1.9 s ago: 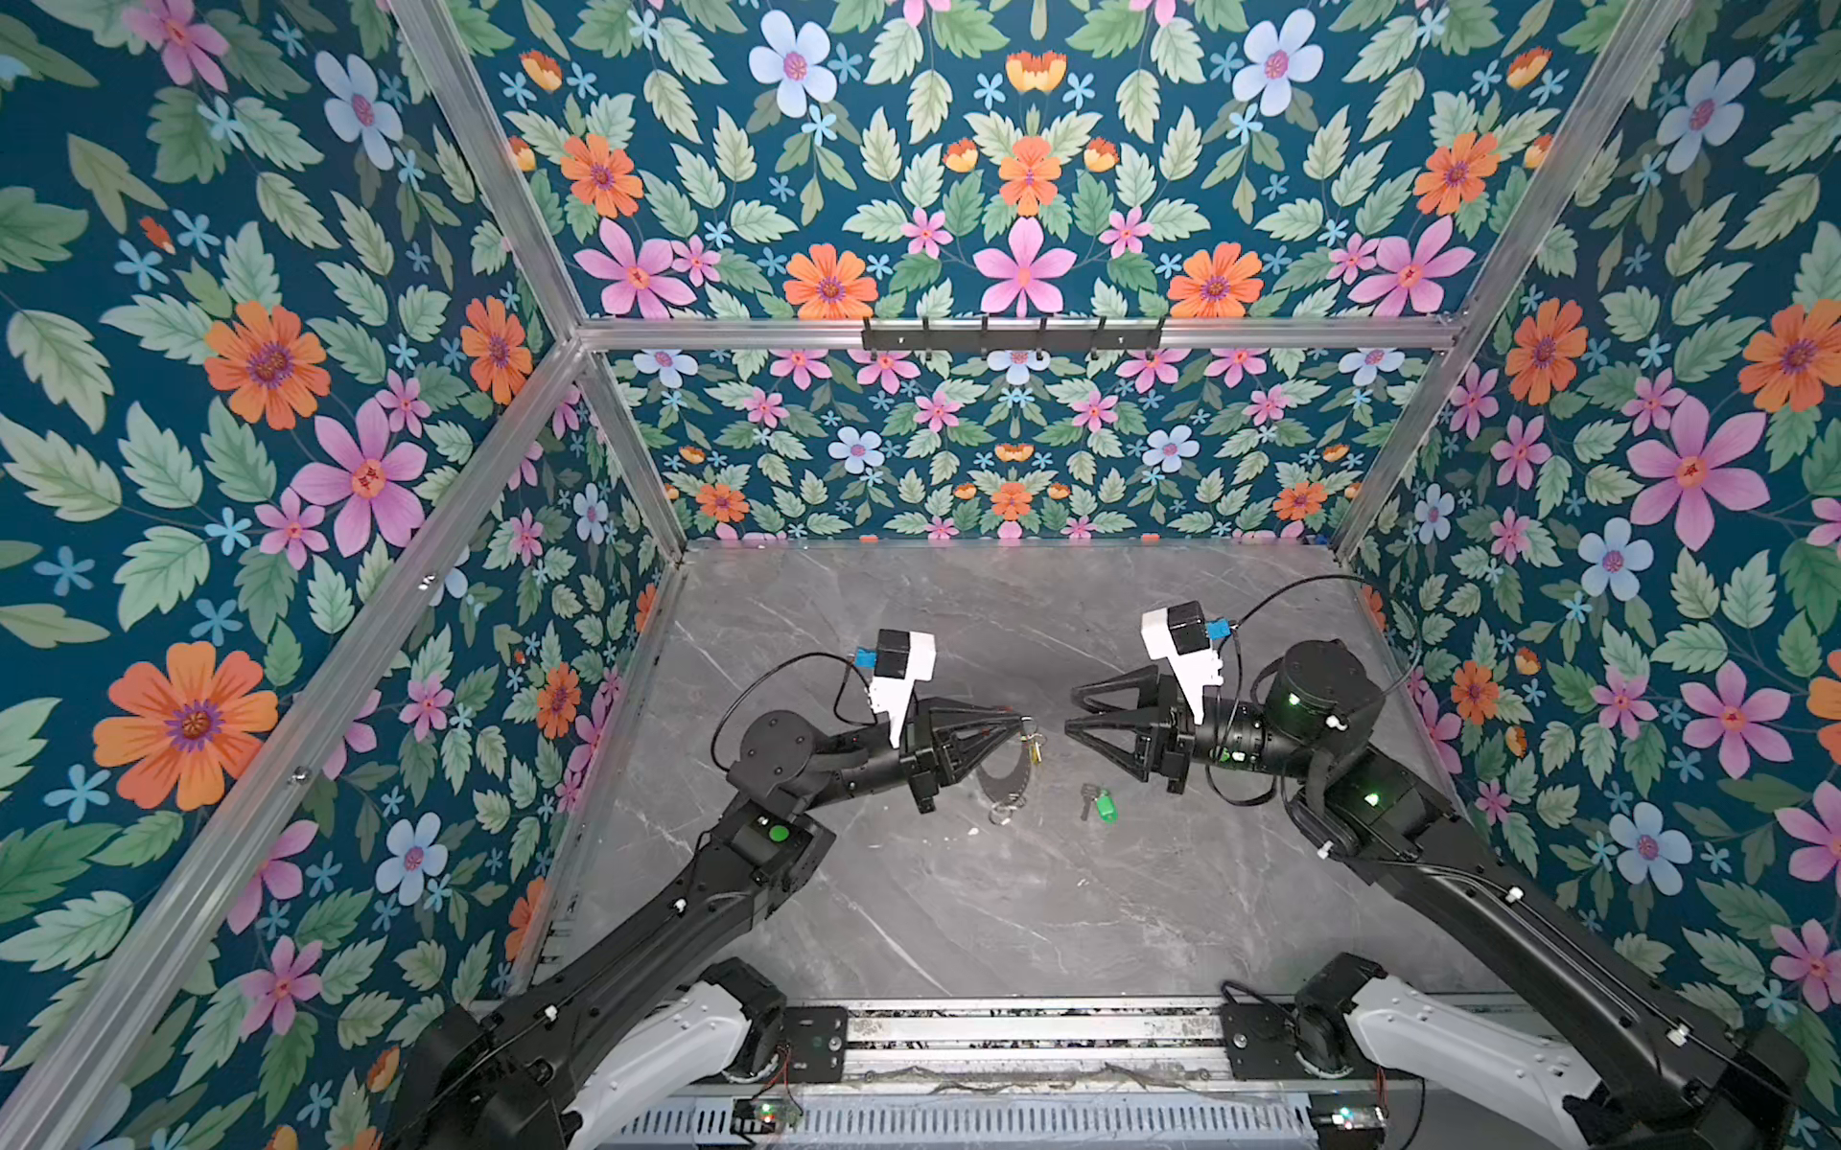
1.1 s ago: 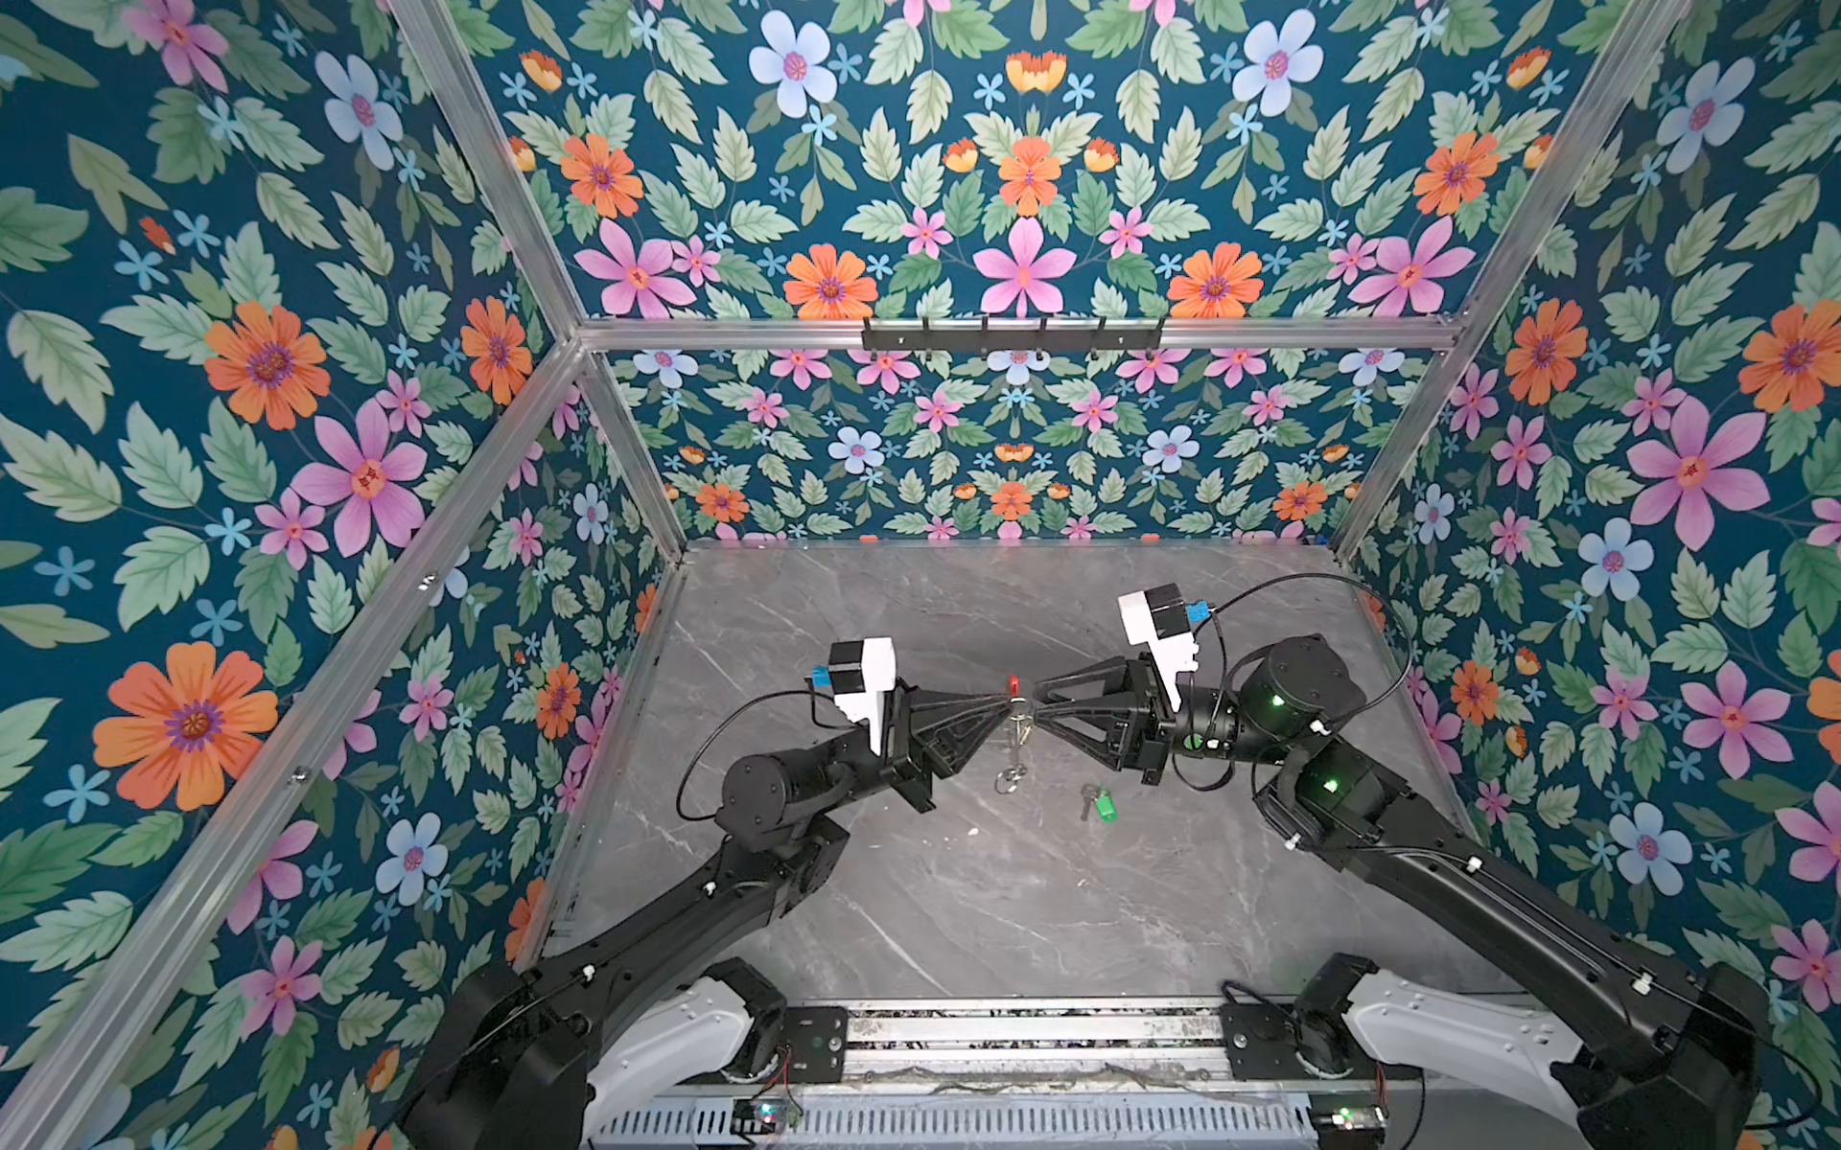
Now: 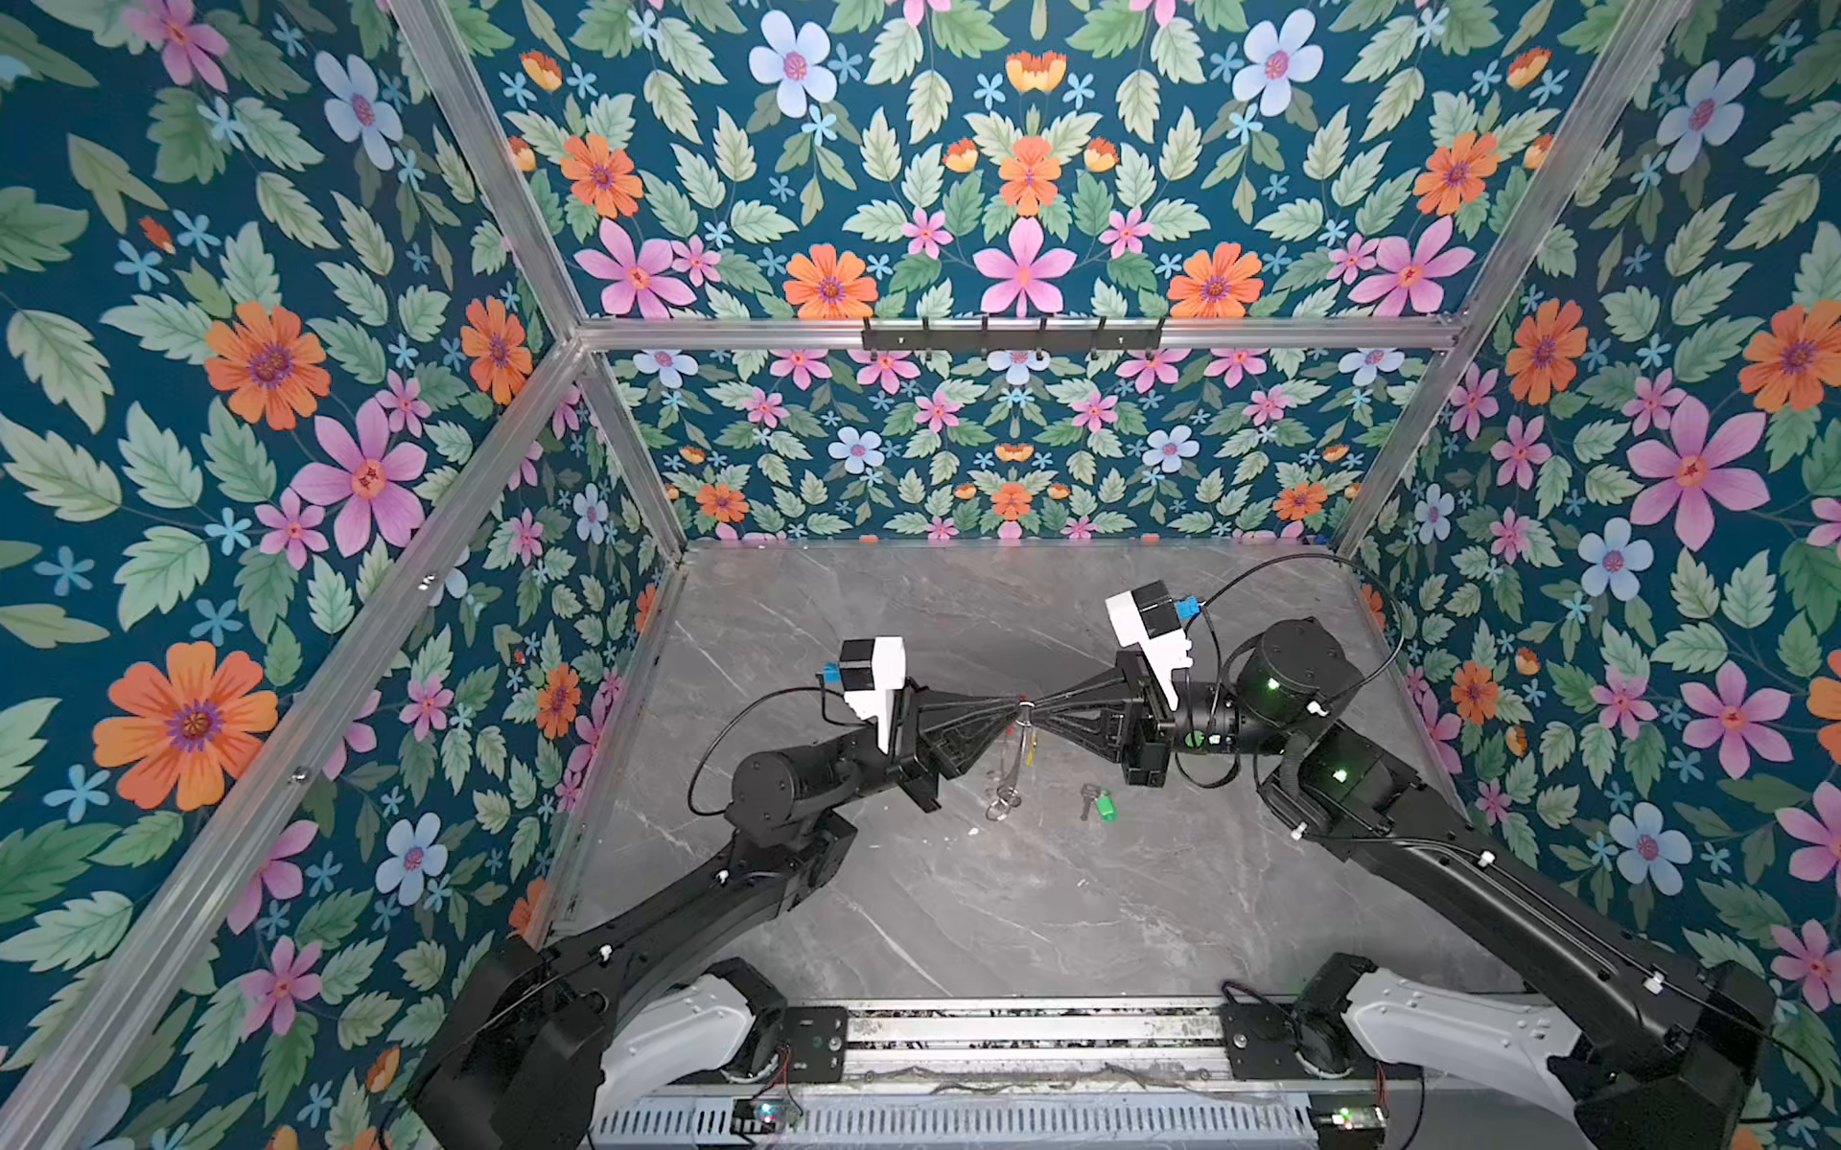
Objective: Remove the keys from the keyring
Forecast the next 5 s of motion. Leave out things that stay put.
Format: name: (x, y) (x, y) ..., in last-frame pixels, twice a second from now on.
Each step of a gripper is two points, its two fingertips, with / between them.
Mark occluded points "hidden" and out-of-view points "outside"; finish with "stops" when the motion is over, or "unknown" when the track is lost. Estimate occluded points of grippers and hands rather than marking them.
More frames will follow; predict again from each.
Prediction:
metal keyring with red grip: (1015, 753) (1030, 773) (1047, 785) (1047, 787) (1052, 787) (1047, 775) (1032, 766) (1015, 759) (1027, 748) stops
yellow-capped key: (1030, 747) (1049, 757) (1059, 774) (1059, 778) (1061, 779) (1051, 771) (1041, 760) (1033, 749) (1027, 747) (1028, 745) (1041, 752)
robot's left gripper: (1015, 703)/(1015, 703) (1022, 688)/(1027, 714) (1039, 720)/(1046, 742) (1049, 745)/(1050, 755) (1047, 749)/(1047, 749) (1042, 735)/(1042, 735) (1035, 735)/(1035, 735) (1025, 718)/(1025, 718) (1023, 712)/(1023, 712) stops
robot's right gripper: (1032, 712)/(1031, 711) (1046, 725)/(1046, 724) (1056, 746)/(1056, 745) (1055, 749)/(1056, 748) (1057, 750)/(1062, 734) (1063, 750)/(1073, 724) (1045, 744)/(1048, 719) (1039, 723)/(1040, 714) stops

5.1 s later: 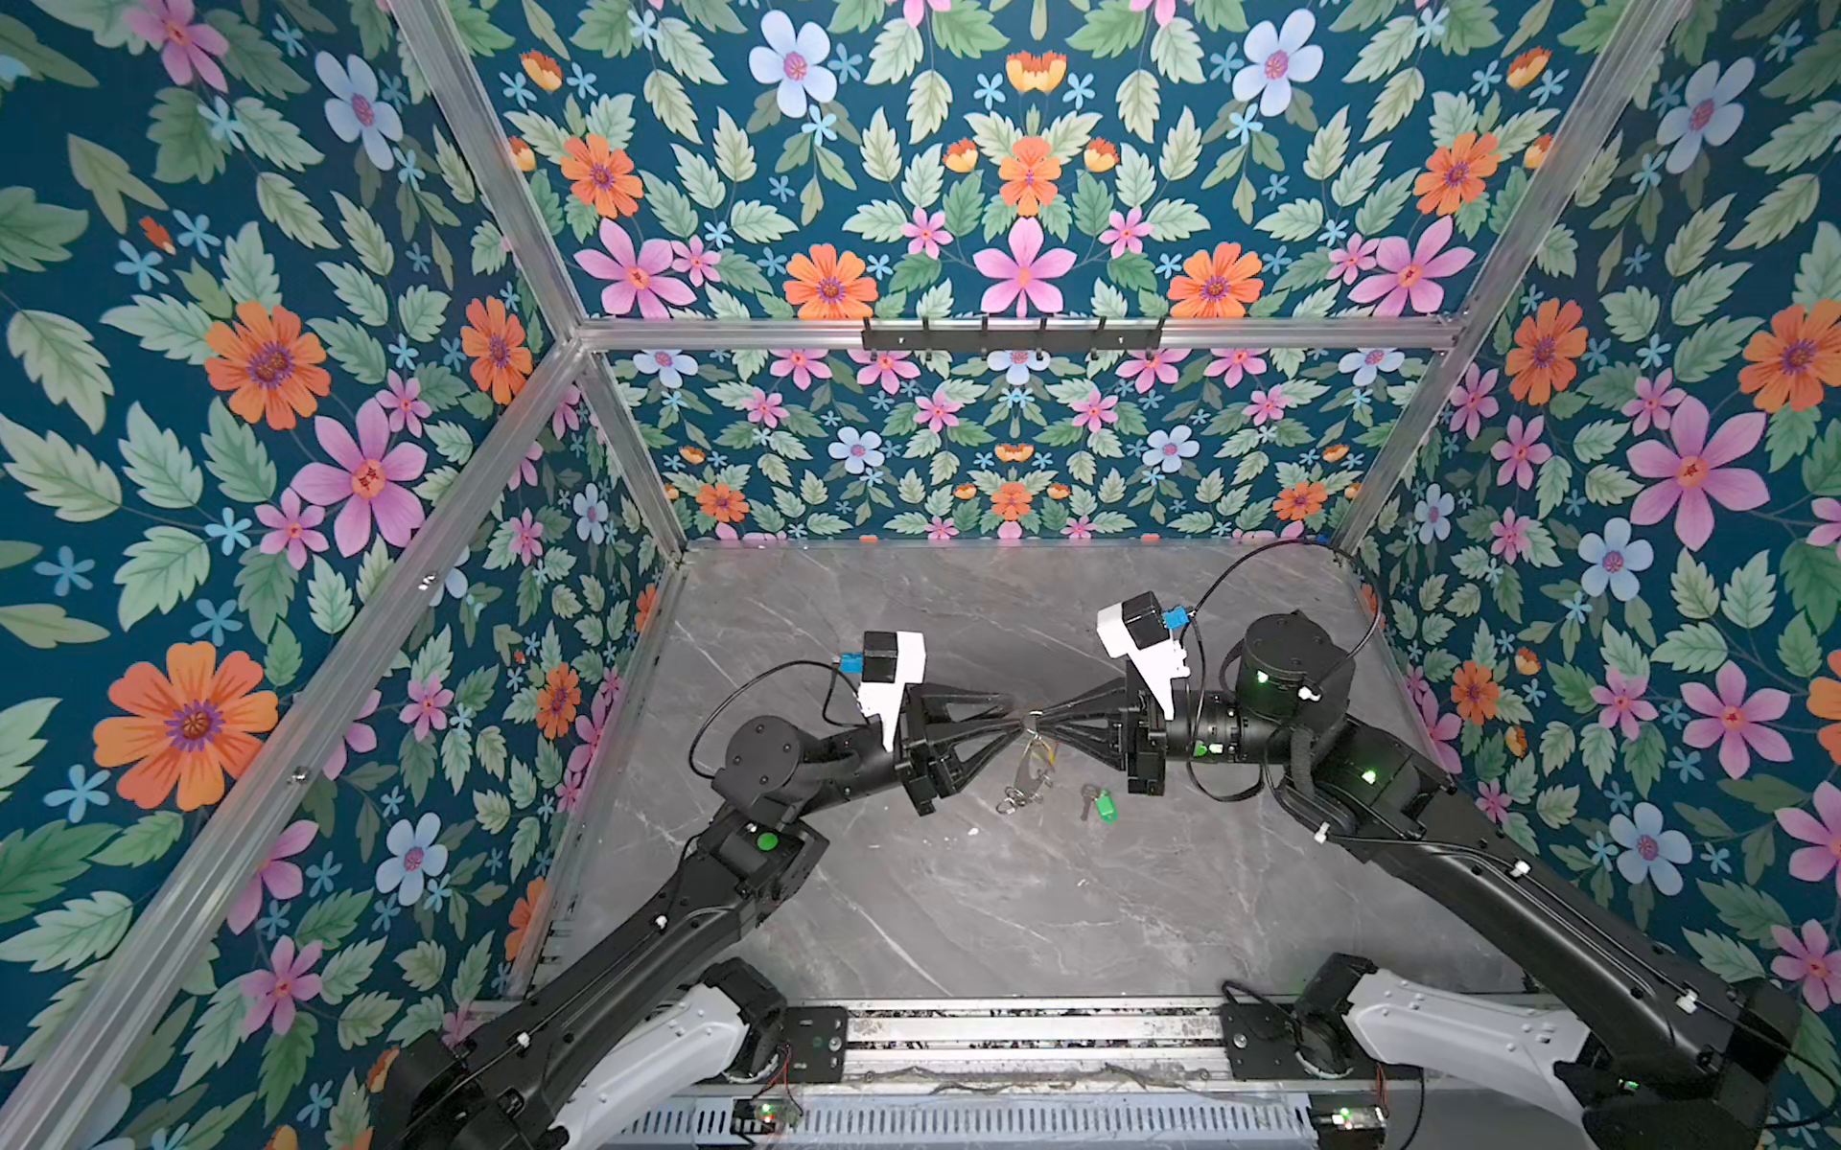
metal keyring with red grip: (1030, 756) (1032, 775) (1035, 786) (1039, 793) (1034, 788) (1022, 762) (1015, 748) (1016, 745) (1019, 747) (1025, 753) (1030, 779)
yellow-capped key: (1044, 753) (1046, 774) (1048, 787) (1050, 793) (1042, 780) (1024, 750) (1015, 736) (1014, 736) (1018, 736) (1027, 742) (1039, 769)
robot's left gripper: (1015, 702)/(1021, 724) (1039, 730)/(1042, 743) (1043, 757)/(1044, 763) (1045, 762)/(1045, 762) (1037, 750)/(1037, 750) (1015, 710)/(1015, 710) (1007, 696)/(1007, 696) (1006, 695)/(1006, 695) (1001, 687)/(1005, 705) (1011, 687)/(1019, 710) (1033, 728)/(1037, 744)
robot's right gripper: (1038, 721)/(1038, 720) (1045, 748)/(1045, 747) (1052, 759)/(1052, 758) (1051, 760)/(1051, 759) (1059, 748)/(1064, 726) (1049, 707)/(1055, 686) (1027, 699)/(1029, 685) (1023, 694)/(1024, 689) (1025, 696)/(1025, 695) (1035, 712)/(1035, 711) (1042, 736)/(1043, 735)

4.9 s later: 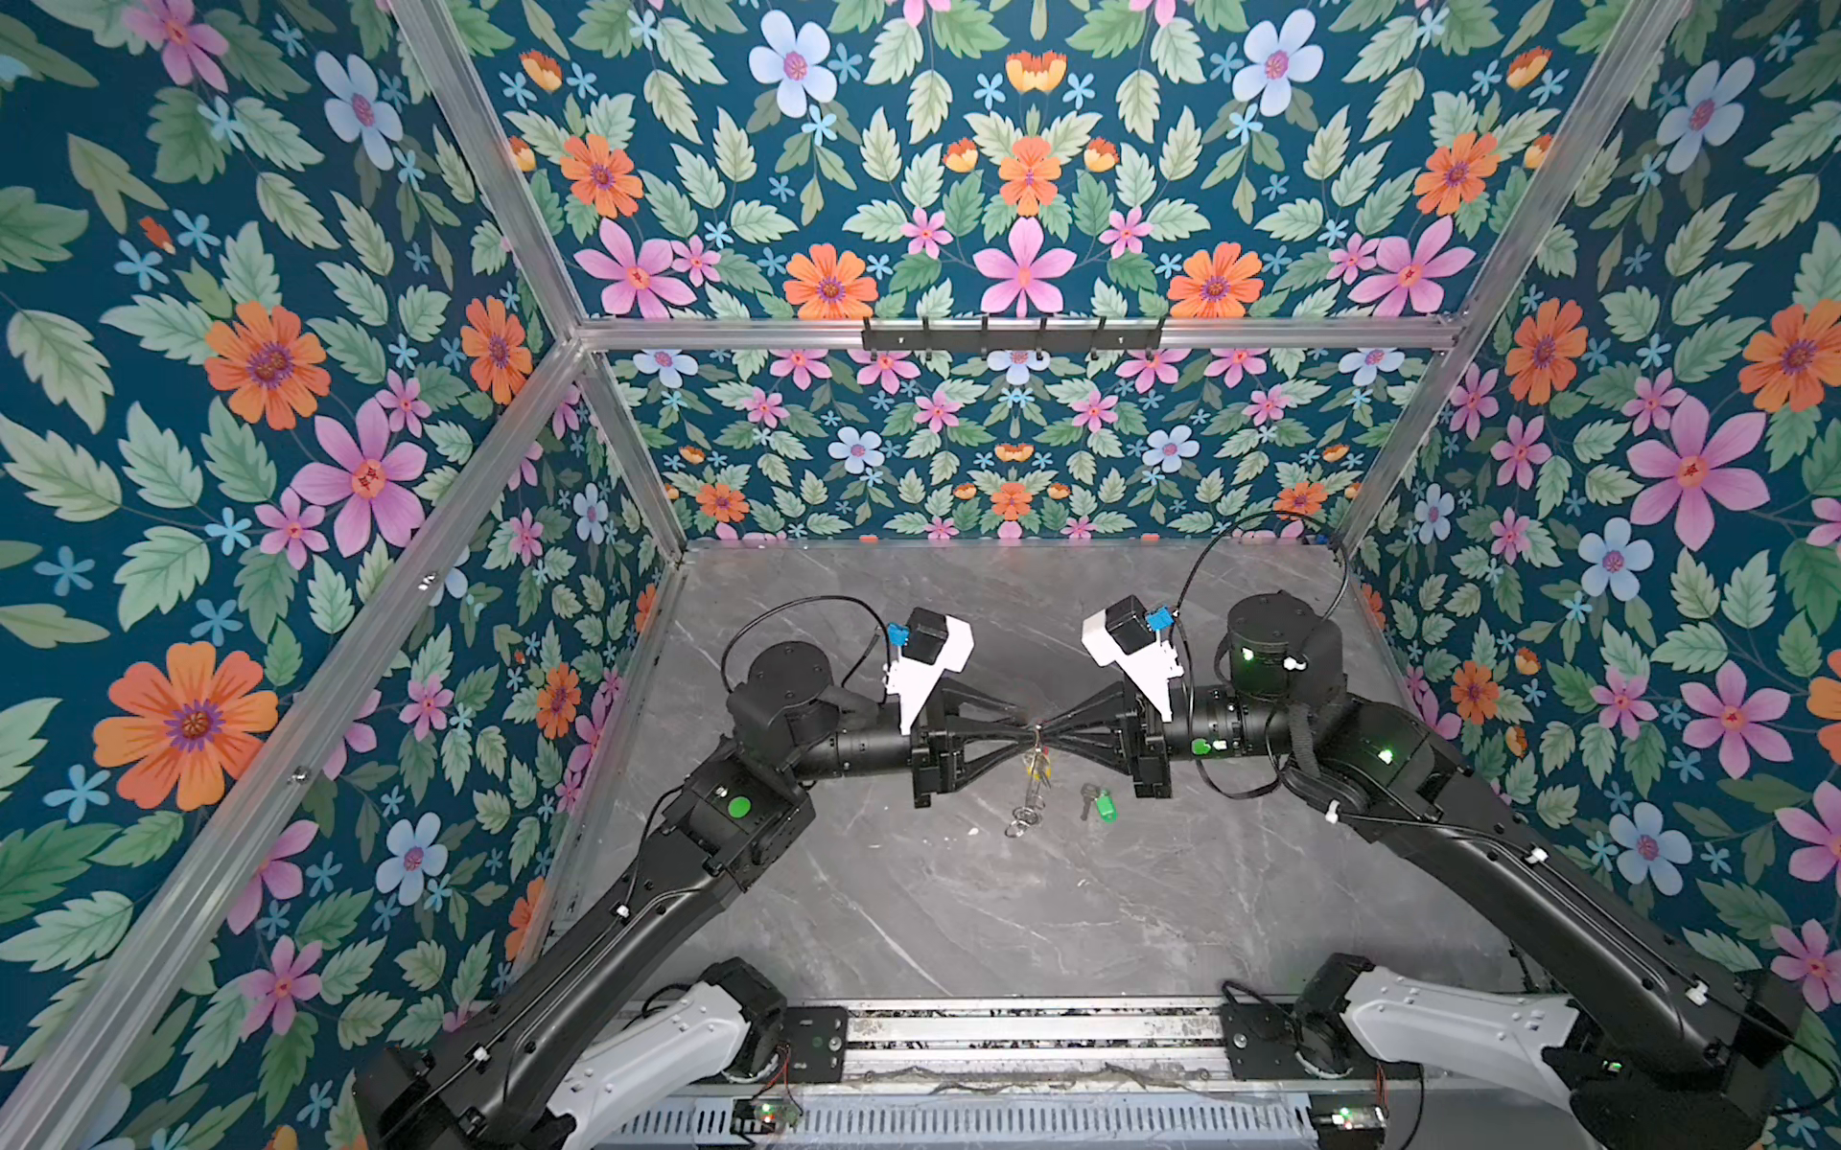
metal keyring with red grip: (1030, 776) (1030, 788) (1034, 793) (1019, 775) (1010, 739) (1007, 740) (1004, 741) (1001, 742) (1021, 765) (1027, 769) (1030, 783)
yellow-capped key: (1039, 768) (1041, 776) (1036, 778) (1017, 762) (1004, 724) (1007, 727) (1010, 730) (1013, 733) (1033, 759) stops
robot's left gripper: (1030, 718)/(1035, 738) (1036, 744)/(1037, 749) (1037, 749)/(1037, 749) (1018, 728)/(1018, 728) (997, 692)/(997, 692) (1002, 697)/(1002, 697) (1004, 699)/(1004, 699) (1004, 695)/(1006, 701) (1023, 701)/(1029, 719) (1028, 730)/(1032, 746) (1031, 742)/(1033, 749)
robot's right gripper: (1042, 733)/(1042, 732) (1043, 744)/(1043, 743) (1042, 744)/(1042, 743) (1048, 722)/(1056, 697) (1036, 705)/(1042, 688) (1029, 712)/(1033, 686) (1020, 707)/(1020, 702) (1022, 701)/(1022, 700) (1036, 730)/(1036, 729) stops

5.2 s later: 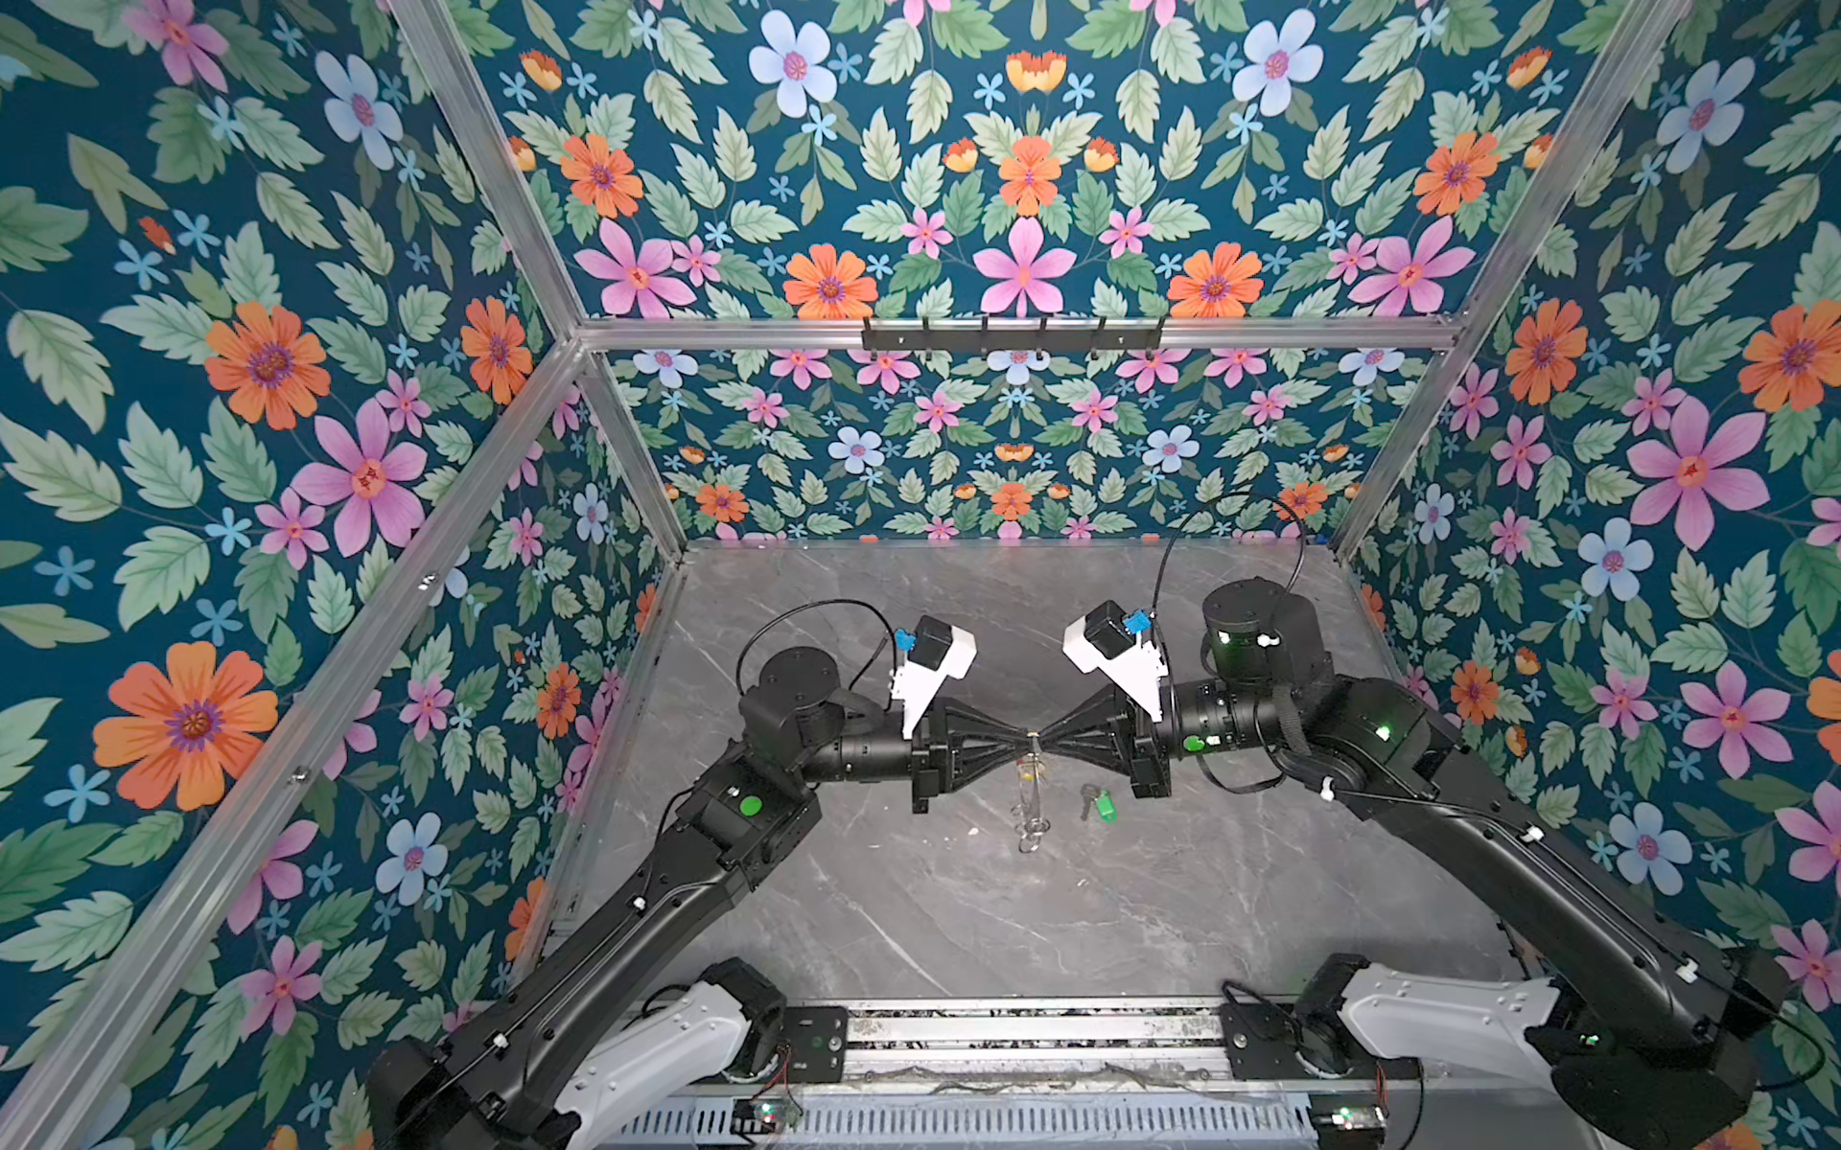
metal keyring with red grip: (1030, 791) (1027, 785) (1033, 742) (1006, 726) (1004, 722) (1044, 746) (1047, 739) (1034, 743) (1009, 730) (998, 746) (1014, 743)
yellow-capped key: (1030, 773) (1024, 773) (1030, 736) (1011, 726) (1007, 722) (1036, 730) (1033, 725) (1024, 731) (1006, 731) (1006, 736) (1022, 742)
robot's left gripper: (1032, 744)/(1032, 746) (1023, 731)/(1023, 731) (1030, 706)/(1030, 706) (1011, 691)/(1011, 691) (1013, 696)/(1013, 696) (1041, 697)/(1041, 697) (1037, 686)/(1037, 686) (1029, 693)/(1029, 693) (1002, 705)/(1002, 705) (1005, 705)/(1005, 705) (1024, 704)/(1024, 704)
robot's right gripper: (1041, 741)/(1041, 740) (1047, 730)/(1055, 705) (1052, 713)/(1065, 691) (1054, 712)/(1068, 691) (1049, 707)/(1063, 687) (1059, 708)/(1074, 688) (1070, 707)/(1085, 687) (1057, 712)/(1071, 689) (1064, 705)/(1070, 685) (1049, 705)/(1051, 685) (1030, 713)/(1032, 696)

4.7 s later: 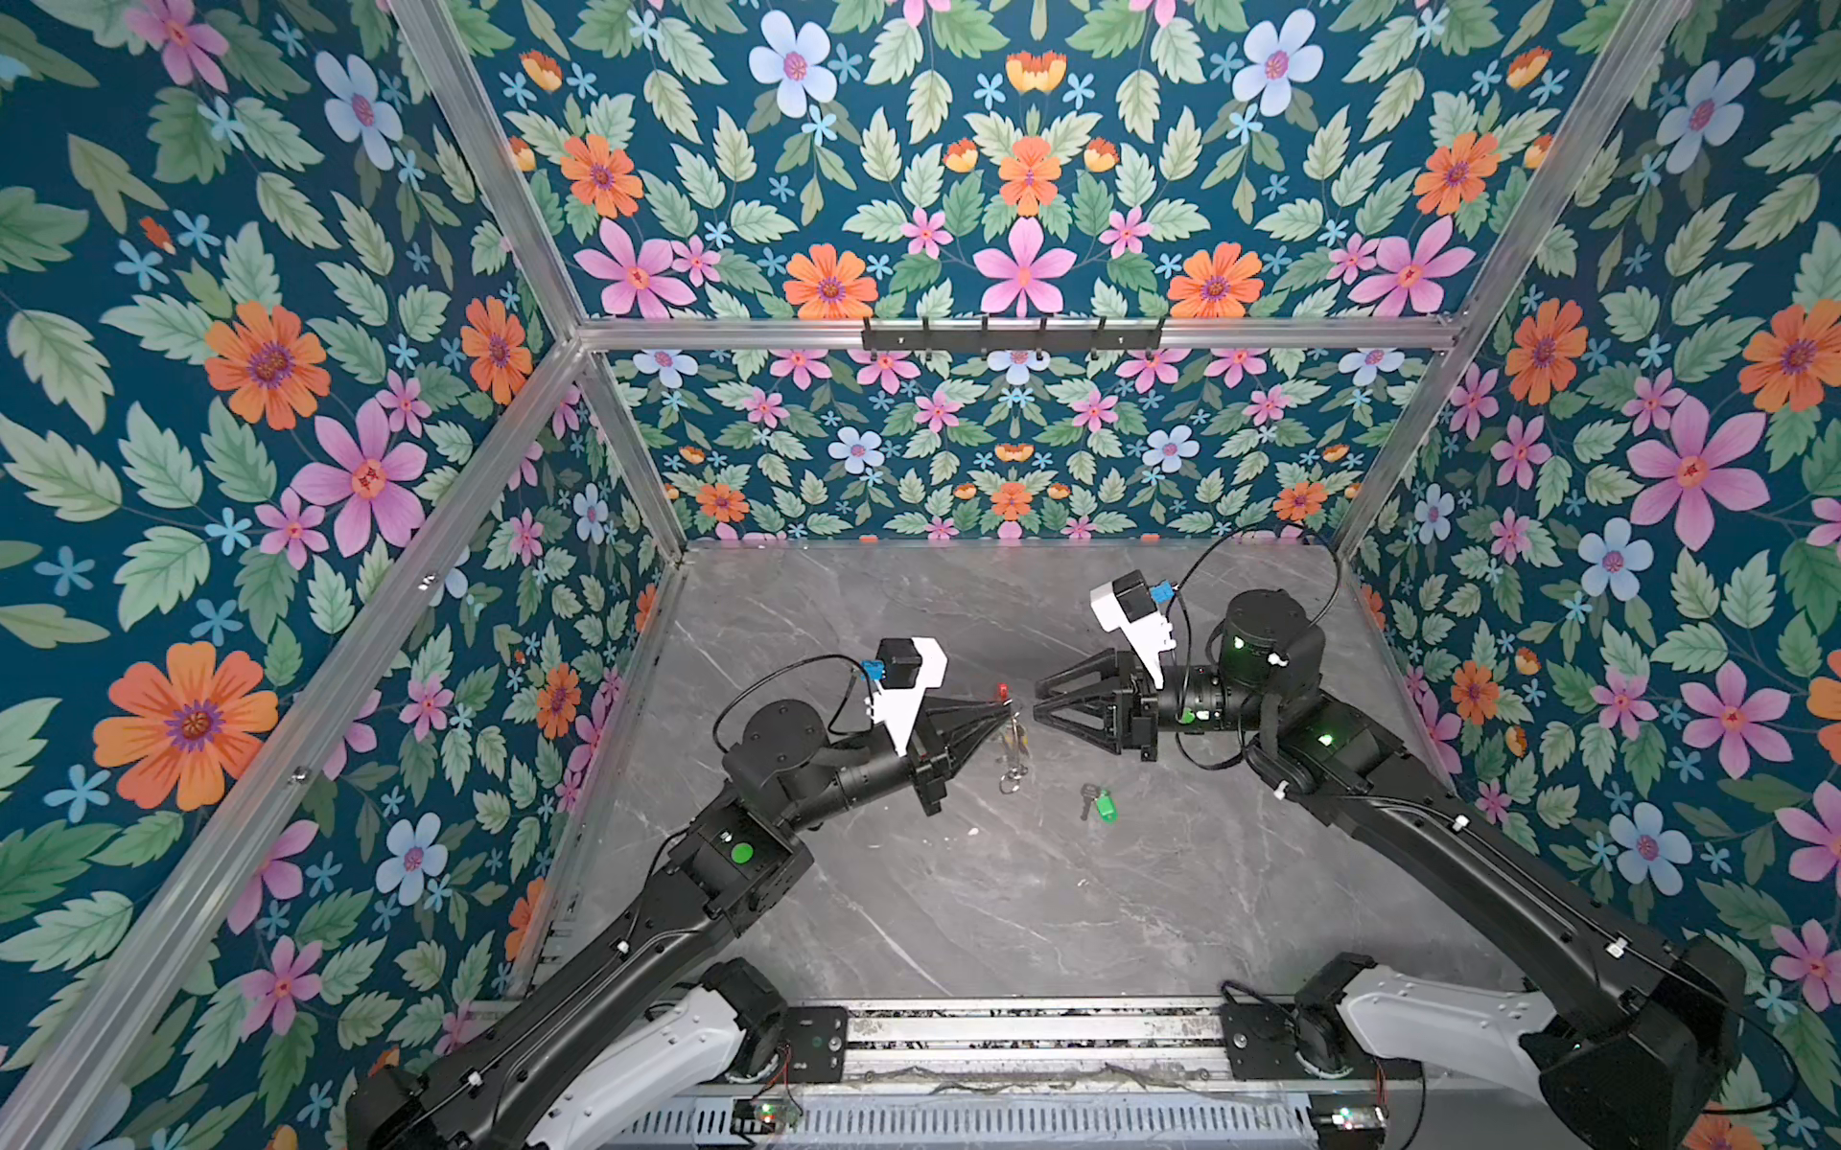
metal keyring with red grip: (1010, 739) (1018, 747) (1033, 765) (1034, 790) (1028, 771) (1030, 750) stops
yellow-capped key: (1015, 739) (1027, 745) (1034, 761) (1039, 774) (1044, 753) (1045, 738) stops
robot's left gripper: (1010, 711)/(1010, 711) (1031, 712)/(1031, 712) (1037, 733)/(1037, 733) (1035, 739)/(1039, 746) (1006, 711)/(1016, 727) (1025, 696)/(1032, 712) (1028, 693)/(1033, 704) (1035, 695)/(1037, 700) (1033, 690)/(1039, 705) (1026, 703)/(1032, 720) (1045, 710)/(1045, 711)
robot's right gripper: (1035, 709)/(1037, 690) (1032, 716)/(1035, 700) (1042, 735)/(1043, 722) (1041, 741)/(1041, 740) (1050, 713)/(1050, 712) (1050, 702)/(1050, 701) stops

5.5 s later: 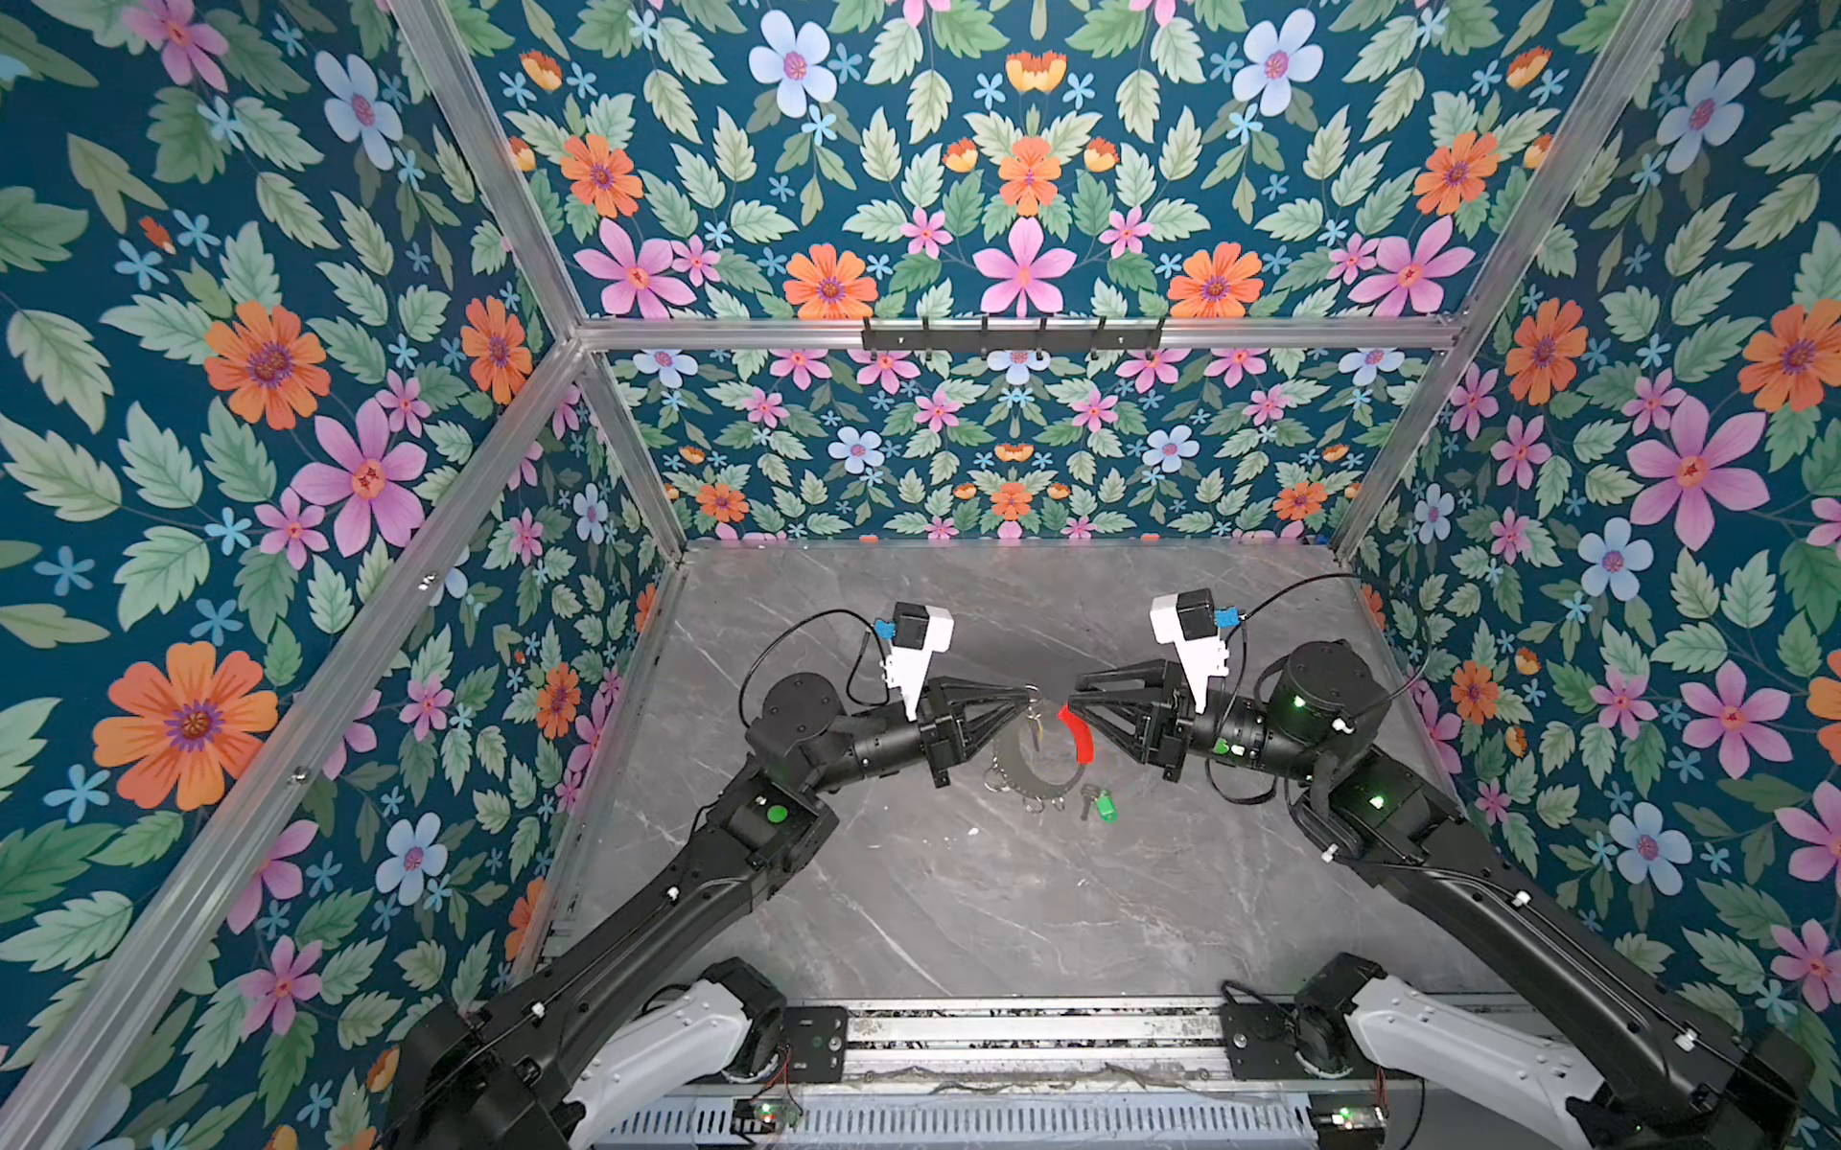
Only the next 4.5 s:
metal keyring with red grip: (1041, 750) (1011, 732) (1004, 735) (1001, 738) (1034, 719) (1033, 726) (1023, 737) (1026, 759) stops
robot's left gripper: (1028, 697)/(1028, 697) (1010, 682)/(1010, 682) (1004, 685)/(1004, 685) (1004, 686)/(1004, 686) (984, 692)/(998, 704) (1016, 723)/(1024, 738) (1022, 716)/(1025, 722) (1008, 707)/(1010, 713) (1027, 713)/(1028, 717) (1033, 716)/(1033, 716)
robot's right gripper: (1070, 698)/(1077, 682) (1042, 668)/(1052, 651) (1015, 686)/(1023, 671) (1004, 681)/(1005, 679) (1036, 682)/(1036, 682) (1036, 700)/(1036, 700) stops

